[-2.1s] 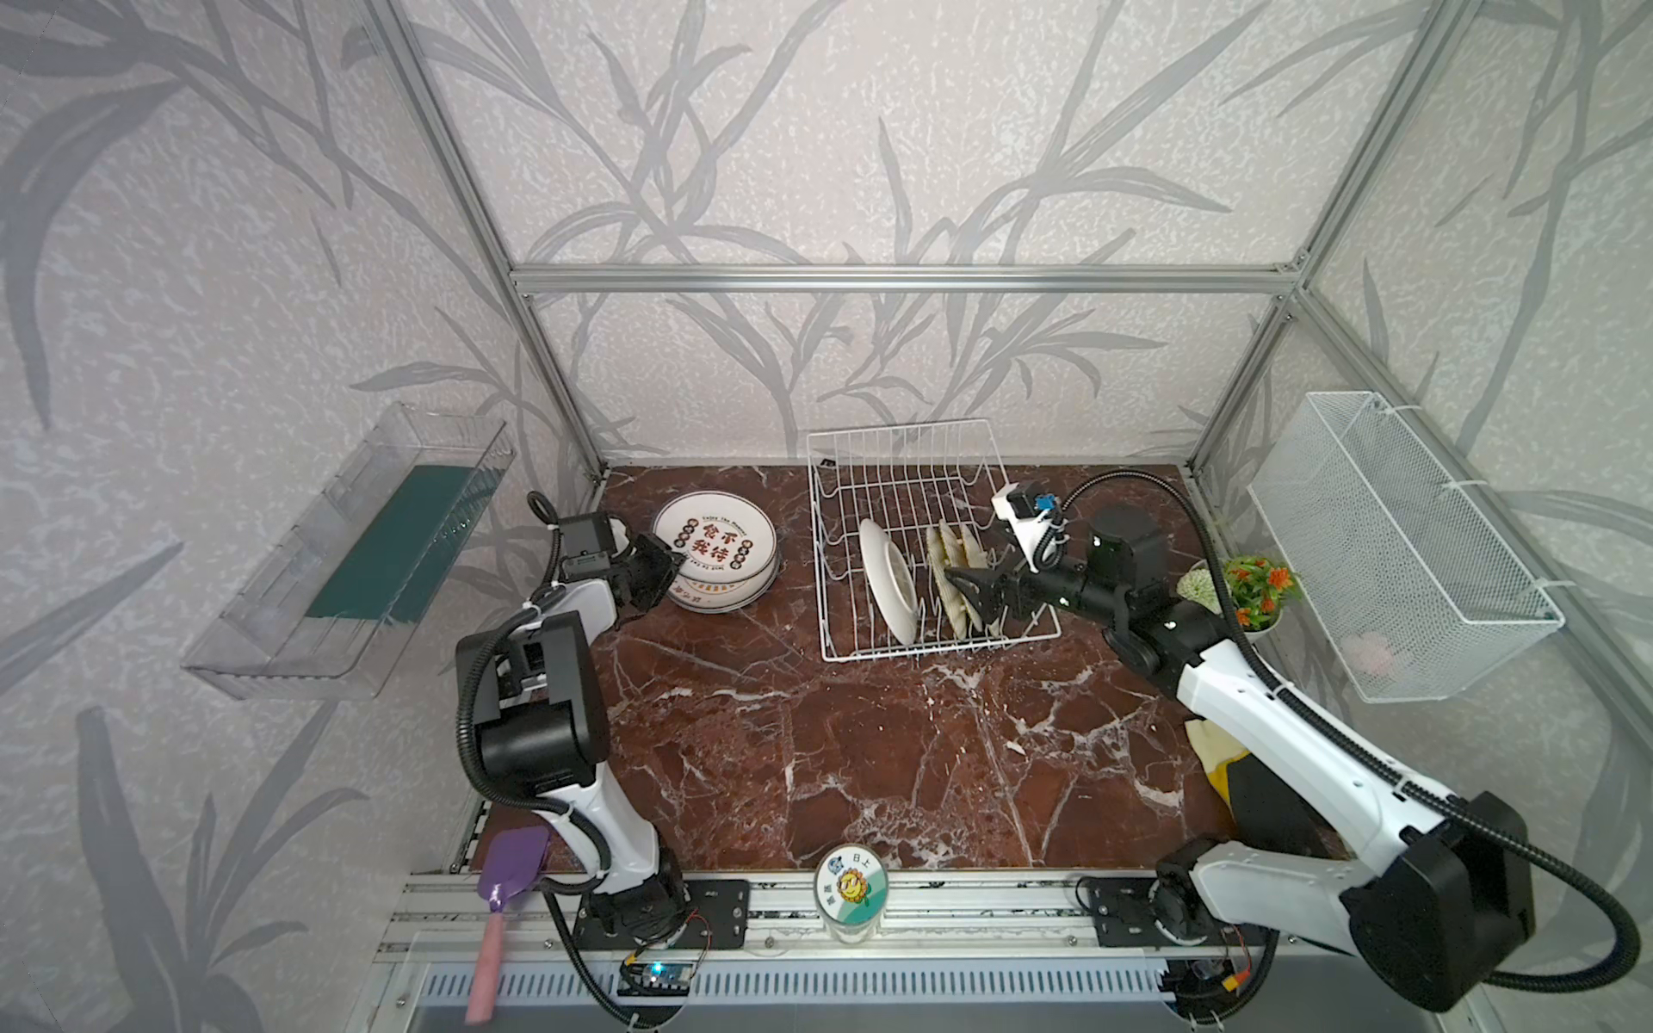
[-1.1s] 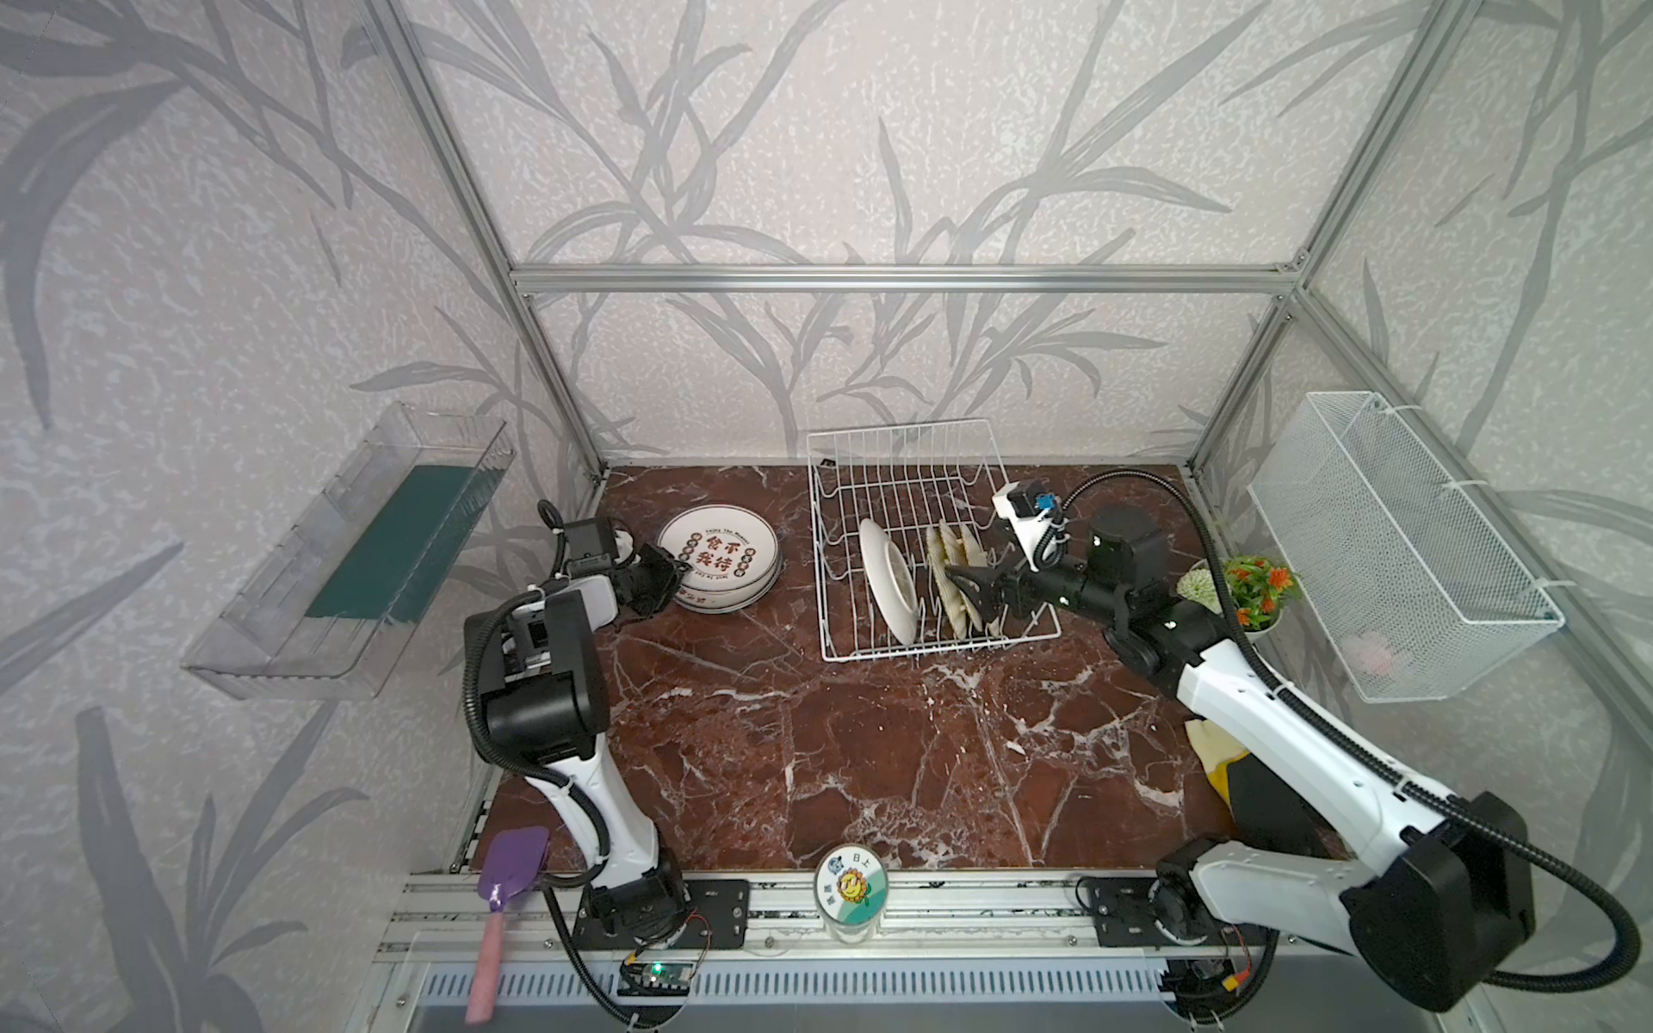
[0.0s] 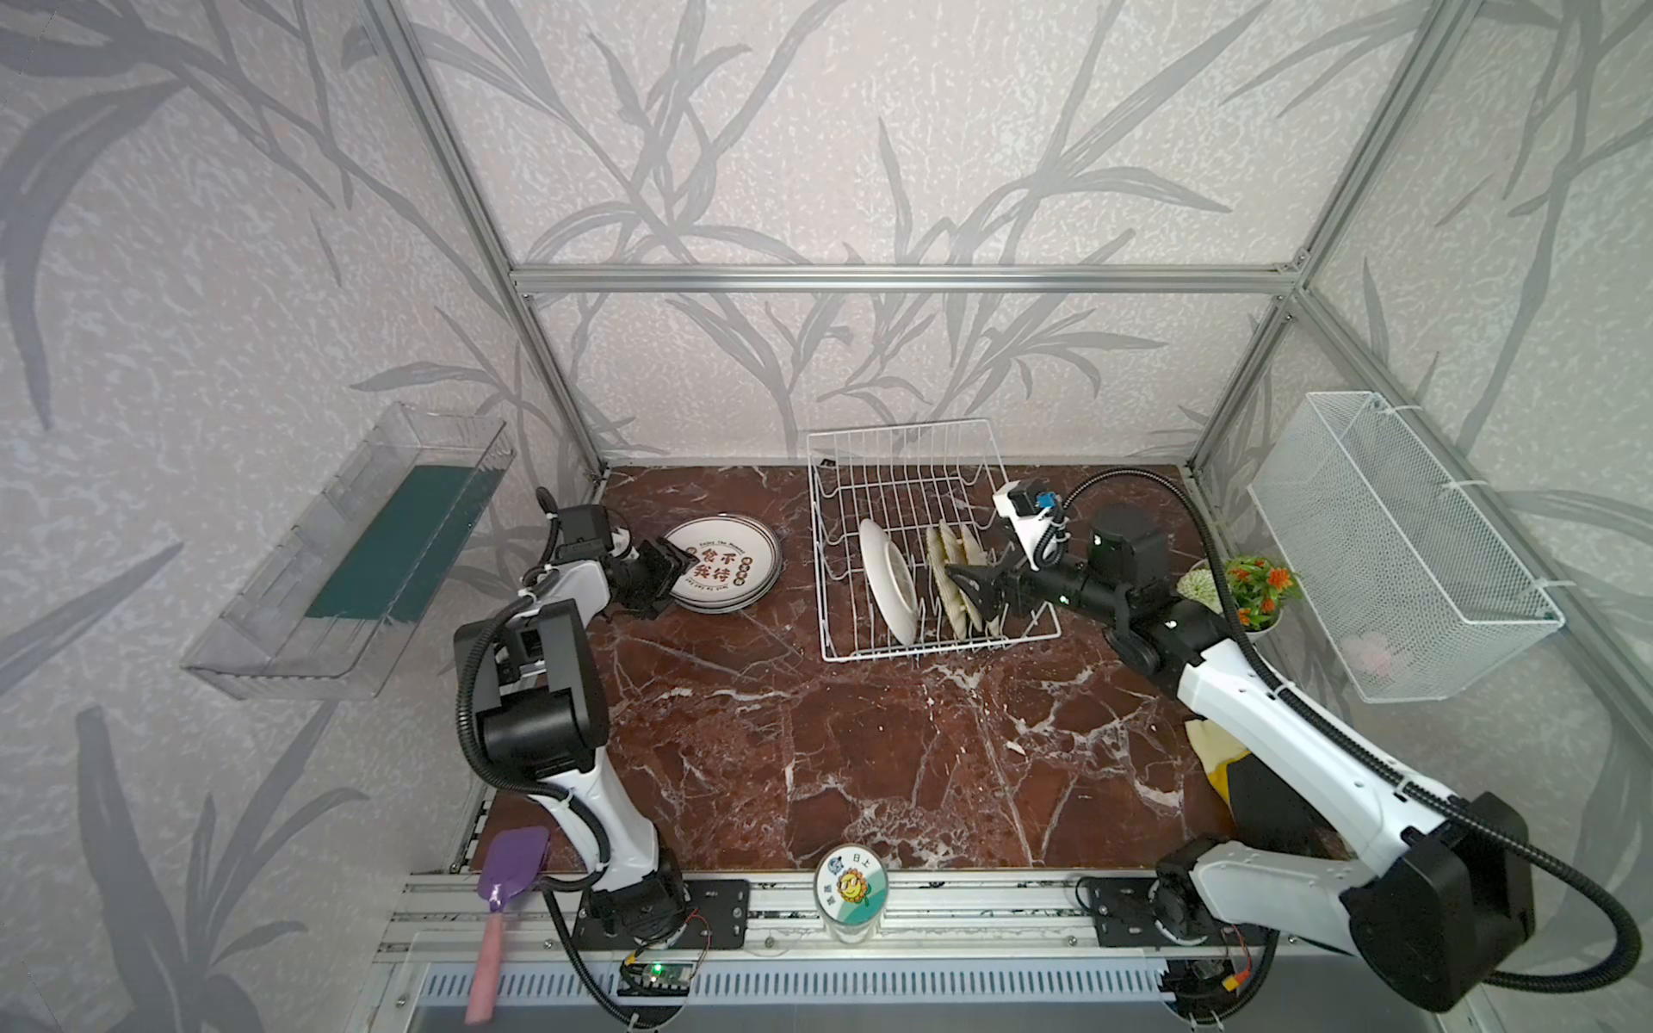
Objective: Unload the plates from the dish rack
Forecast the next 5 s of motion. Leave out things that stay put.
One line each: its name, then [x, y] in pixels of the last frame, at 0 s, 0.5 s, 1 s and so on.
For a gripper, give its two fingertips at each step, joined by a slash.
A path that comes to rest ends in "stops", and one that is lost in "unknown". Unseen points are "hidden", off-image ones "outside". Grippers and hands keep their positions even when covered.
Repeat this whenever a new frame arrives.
left gripper: [695, 558]/[677, 591] [697, 553]/[678, 584] [697, 542]/[679, 571] [763, 493]/[755, 518] [835, 522]/[834, 546] [875, 540]/[879, 564] [879, 547]/[884, 569] [881, 551]/[886, 571] stops
right gripper: [948, 571]/[982, 620] [946, 571]/[980, 620] [943, 571]/[979, 620] [953, 565]/[985, 614] [975, 557]/[996, 604] [987, 554]/[1003, 600] [986, 556]/[1005, 603] [980, 563]/[1004, 608] stops

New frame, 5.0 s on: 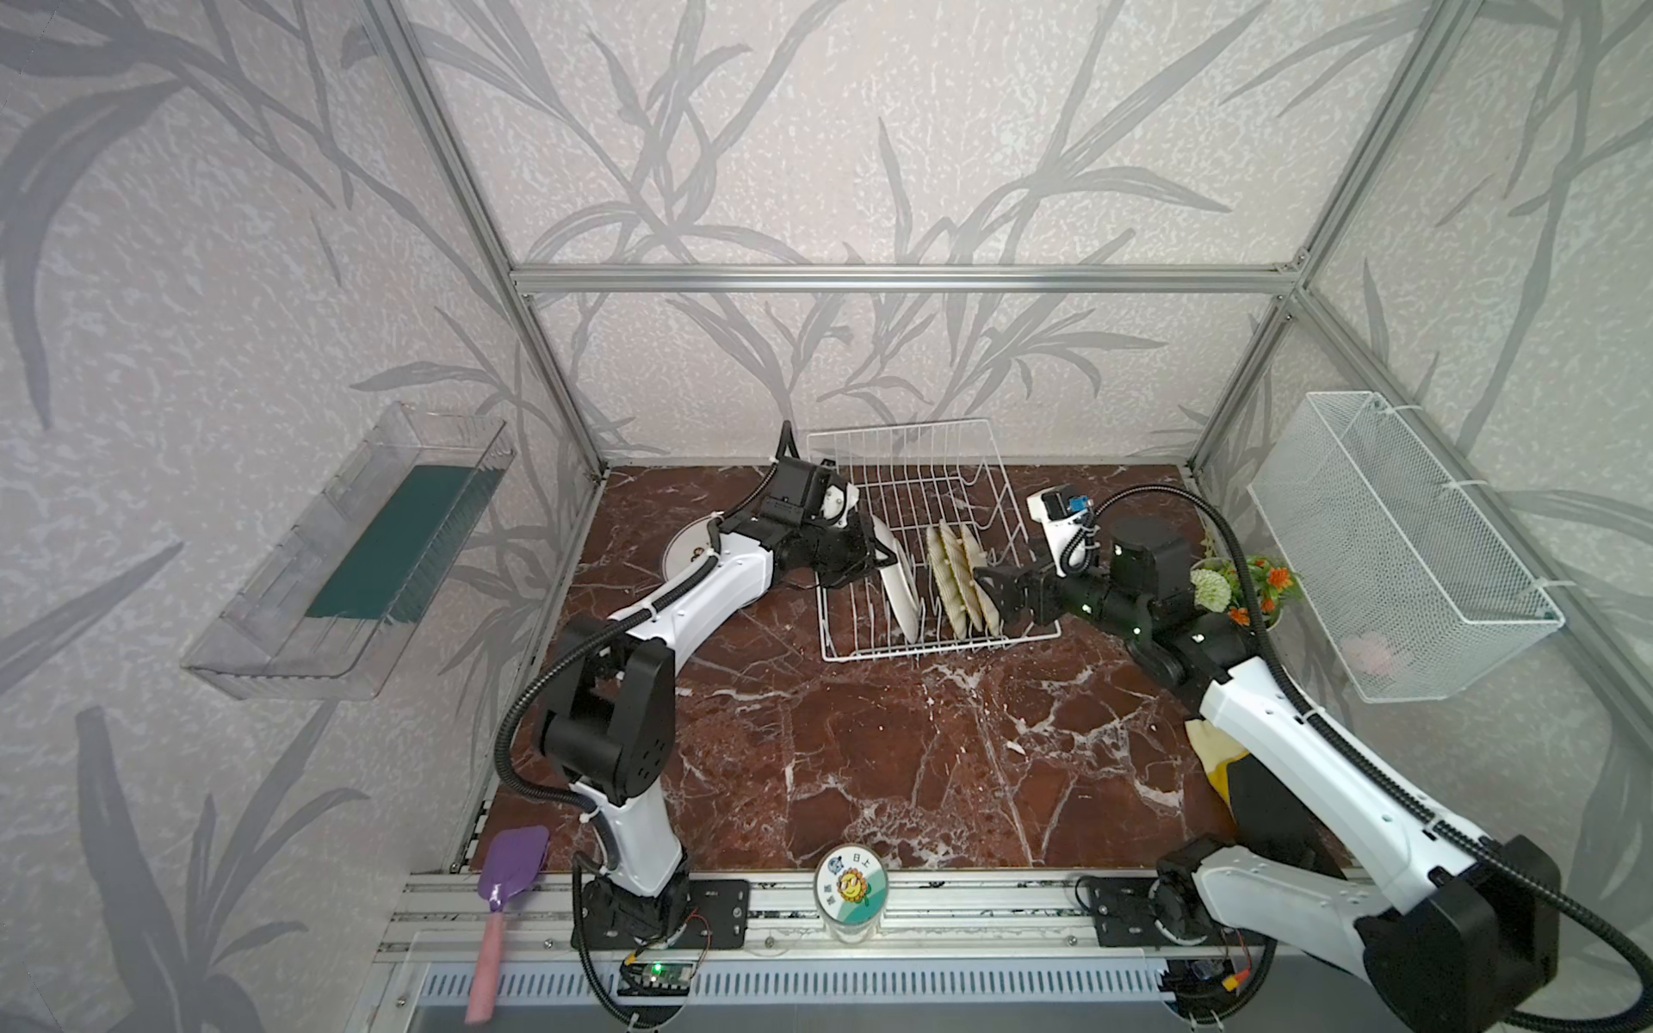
white plate with orange sunburst: [896, 578] [896, 578] [893, 569] [882, 546] [862, 506] [857, 481] [870, 478] [883, 489] [897, 504] [901, 516] [903, 527]
left gripper: [894, 553]/[894, 563] [894, 553]/[894, 563] [892, 545]/[892, 555] [883, 525]/[882, 536] [866, 492]/[864, 503] [862, 484]/[858, 494] [865, 506]/[860, 514] [869, 518]/[870, 525] [875, 533]/[880, 540] [876, 547]/[881, 555] [876, 560]/[881, 570]
right gripper: [974, 571]/[1002, 615] [974, 571]/[1002, 615] [974, 571]/[1002, 615] [974, 570]/[1002, 615] [980, 562]/[1004, 608] [992, 540]/[1009, 586] [1000, 509]/[1012, 553] [998, 493]/[1008, 534] [989, 476]/[999, 517] [969, 491]/[984, 522] [950, 507]/[970, 528]

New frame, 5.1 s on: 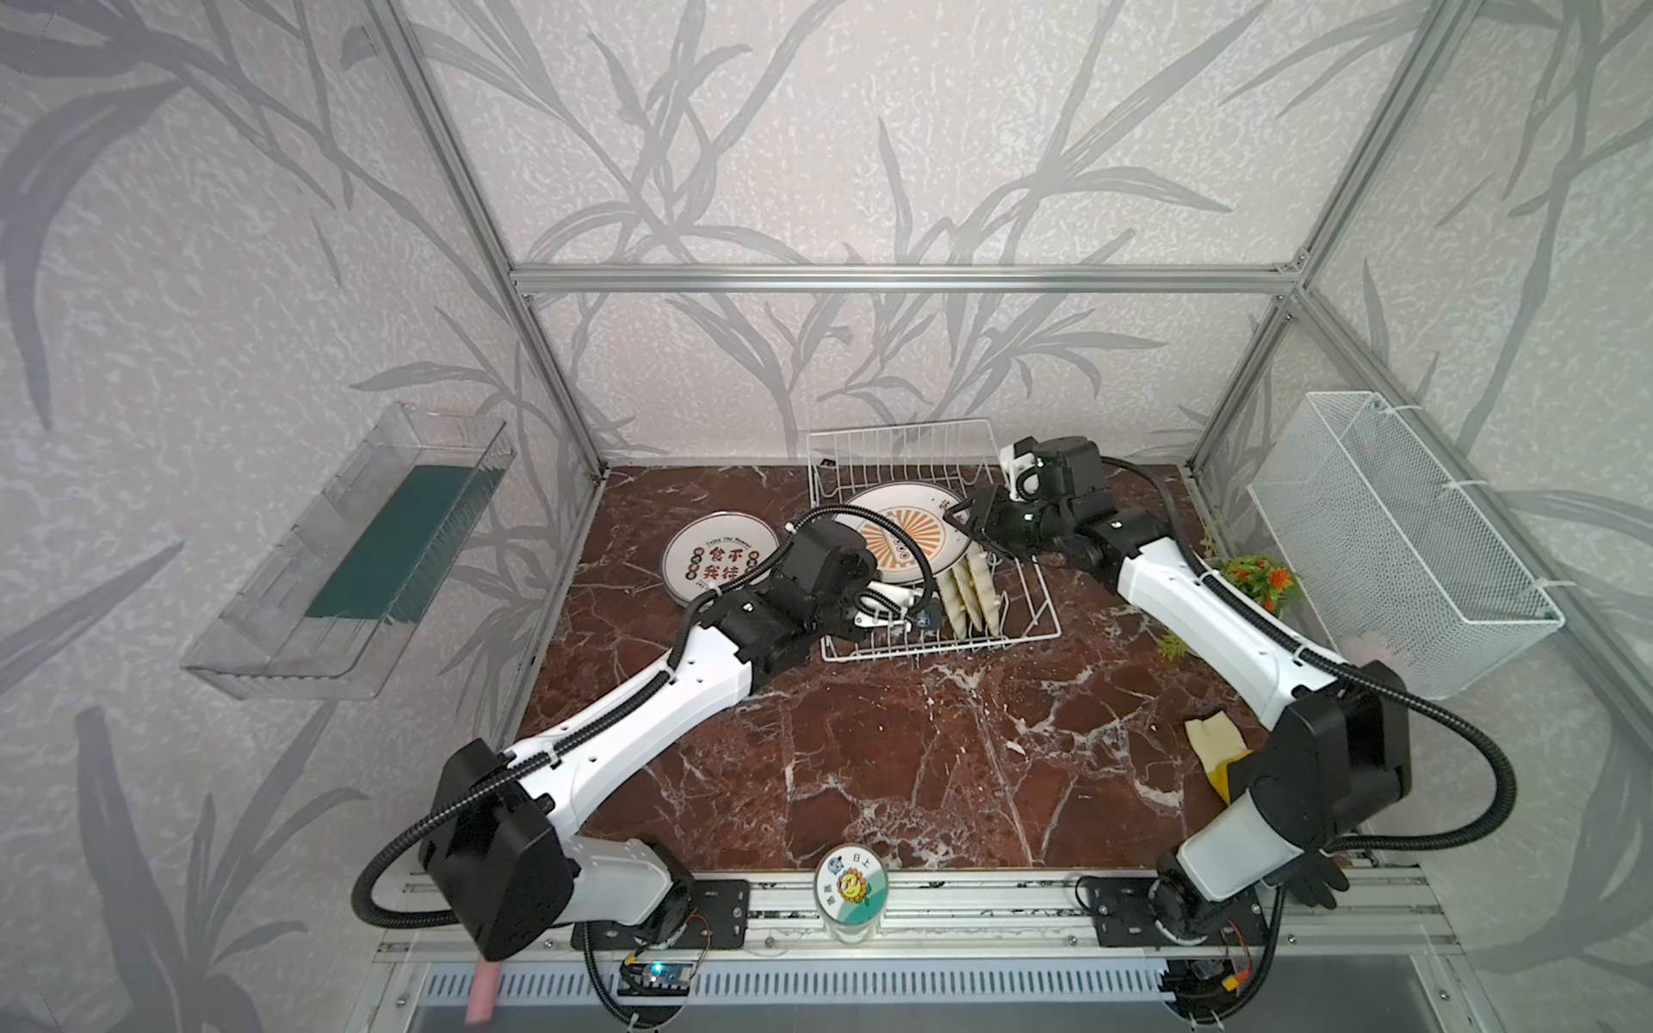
white plate with orange sunburst: [904, 529] [907, 529] [912, 529] [942, 510] [966, 511] [961, 521] [948, 524] stops
left gripper: [876, 563]/[881, 573] [875, 562]/[881, 574] [872, 543]/[883, 577] [858, 537]/[871, 584] [852, 515]/[851, 554] [874, 511]/[863, 537] [895, 516]/[885, 532] stops
right gripper: [945, 511]/[966, 529] [946, 519]/[956, 529] [957, 519]/[962, 529] [993, 502]/[996, 512] [1019, 498]/[1021, 509] [1011, 501]/[1014, 511] [999, 500]/[1001, 510] stops

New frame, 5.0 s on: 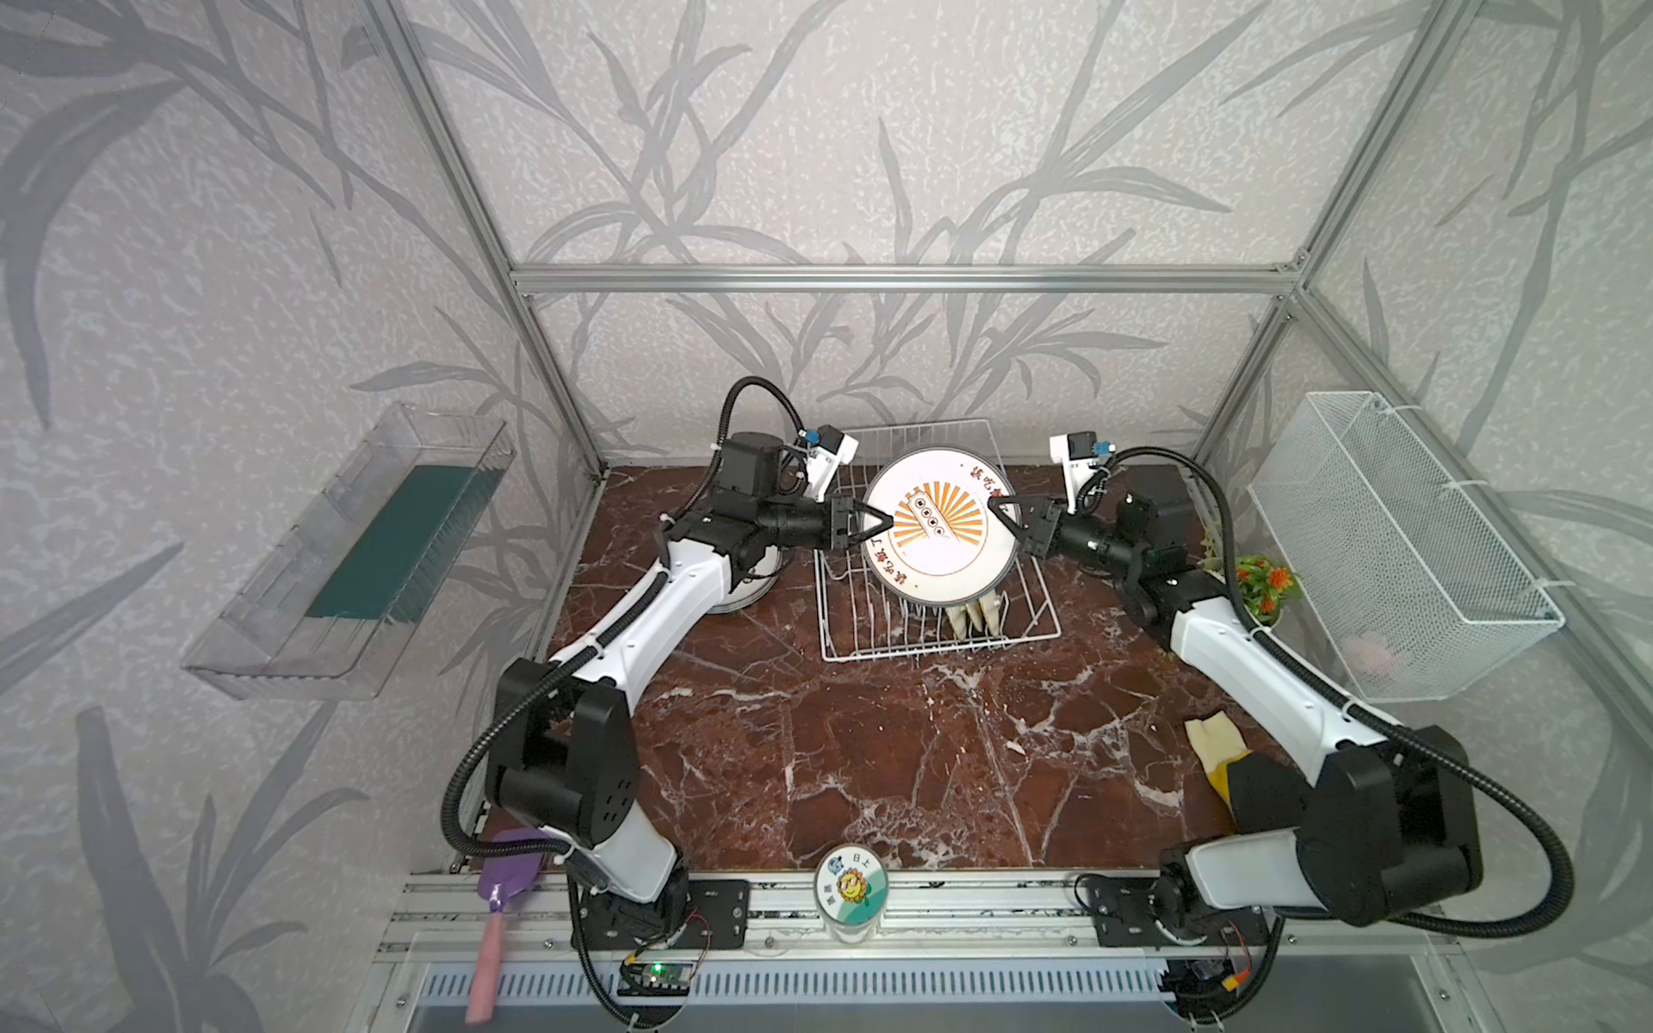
white plate with orange sunburst: [938, 527] [930, 527] [850, 470] [757, 493] [724, 530] [715, 547] stops
left gripper: [891, 516]/[891, 527] [886, 519]/[883, 527] [808, 478]/[806, 488] [724, 511]/[719, 522] [695, 550]/[692, 560] [689, 566]/[685, 575] [687, 574]/[683, 583] [683, 577]/[680, 588] [686, 577]/[678, 593] stops
right gripper: [989, 498]/[992, 511] [984, 501]/[1005, 537] [989, 522]/[1010, 566] [945, 568]/[979, 615] [943, 568]/[979, 617] stops

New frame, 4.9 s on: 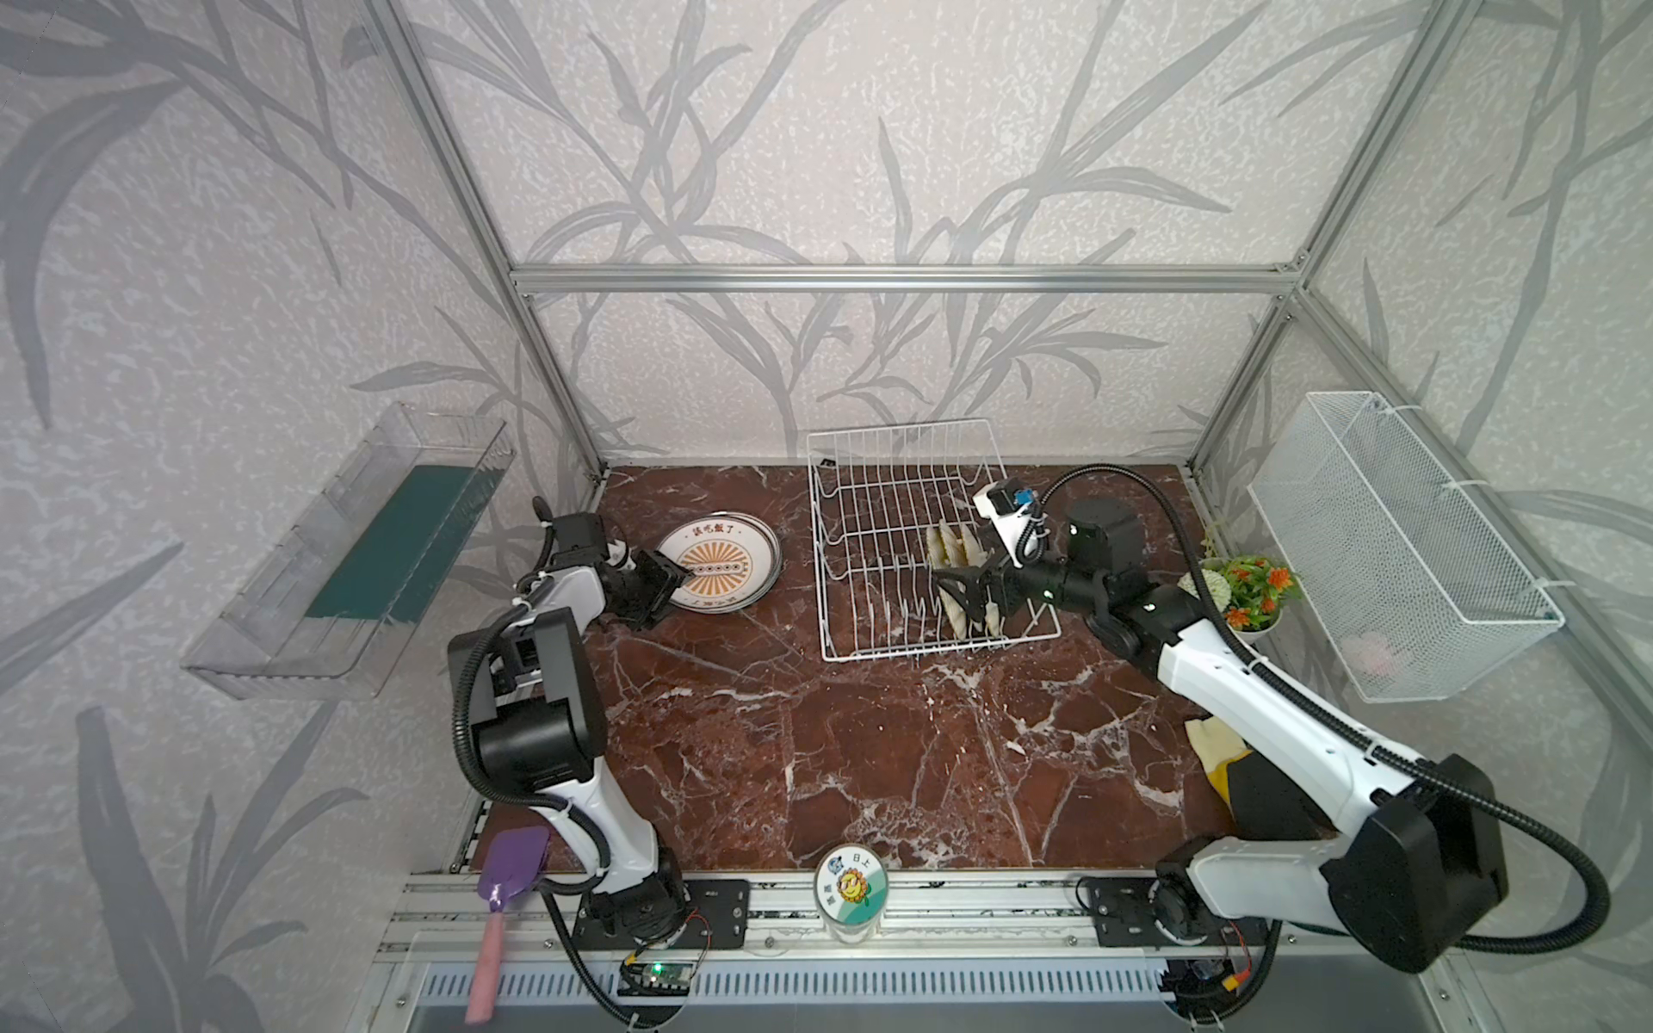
left gripper: [692, 568]/[674, 604] [695, 567]/[674, 601] [709, 541]/[690, 572] [771, 498]/[763, 523] [884, 513]/[890, 536] [926, 531]/[933, 553] [934, 539]/[939, 559] [938, 547]/[940, 565] stops
right gripper: [932, 573]/[971, 620] [932, 573]/[971, 620] [937, 570]/[975, 617] [966, 558]/[997, 607] [1026, 543]/[1043, 592] [1039, 550]/[1053, 599] [1041, 551]/[1055, 601] [1029, 559]/[1048, 607] [1015, 568]/[1038, 615] stops

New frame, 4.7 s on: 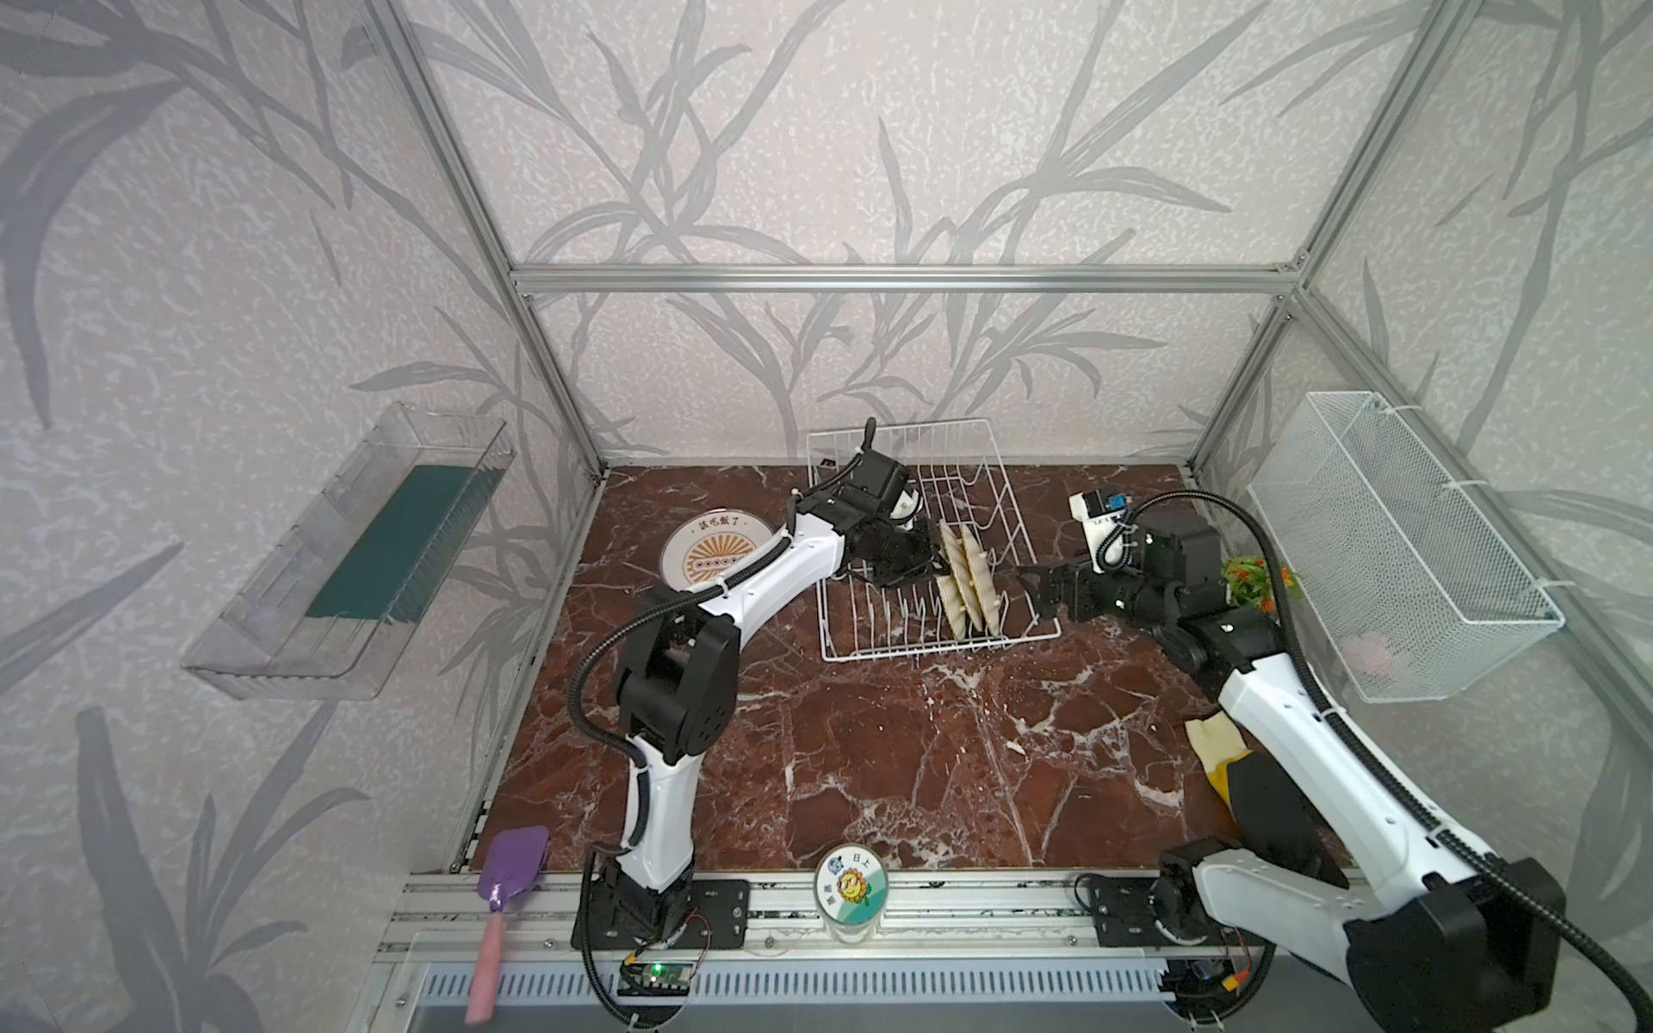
small cream plate: [945, 584] [945, 583] [945, 581] [945, 579] [944, 575] [943, 571] [937, 569] [935, 567] [934, 559] [926, 549] [916, 546]
left gripper: [940, 555]/[935, 568] [941, 555]/[937, 567] [942, 555]/[939, 566] [943, 554]/[940, 564] [944, 551]/[940, 561] [945, 548]/[940, 558] [939, 545]/[934, 555] [935, 543]/[931, 554] [932, 540]/[929, 550] [924, 531]/[921, 542] [916, 530]/[913, 540]

